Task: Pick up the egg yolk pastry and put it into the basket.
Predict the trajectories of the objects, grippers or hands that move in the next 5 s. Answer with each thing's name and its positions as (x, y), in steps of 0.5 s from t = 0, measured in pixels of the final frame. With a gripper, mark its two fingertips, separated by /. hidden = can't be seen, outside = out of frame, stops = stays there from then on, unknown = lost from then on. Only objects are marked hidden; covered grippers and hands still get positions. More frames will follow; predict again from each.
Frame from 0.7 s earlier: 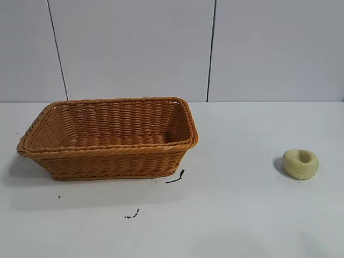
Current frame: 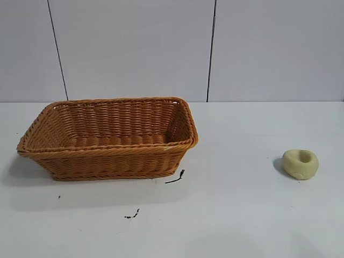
pale yellow egg yolk pastry: (300, 164) (300, 164) (300, 164) (300, 164) (300, 164) (300, 164) (300, 162) (300, 78) (228, 49) (187, 75) (156, 109)
black robot gripper: outside outside outside (286, 115)/(337, 114) (272, 151)/(320, 150) (277, 166)/(315, 162) (290, 166)/(310, 157) (292, 83)/(312, 72) (220, 54)/(238, 41) (173, 73)/(199, 61) (135, 97)/(171, 86)

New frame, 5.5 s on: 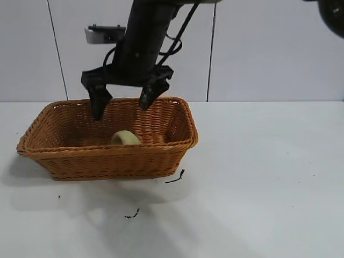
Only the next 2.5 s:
black robot gripper: (98, 120)/(144, 110) (161, 73)/(204, 67) (236, 64)/(280, 62) outside outside outside

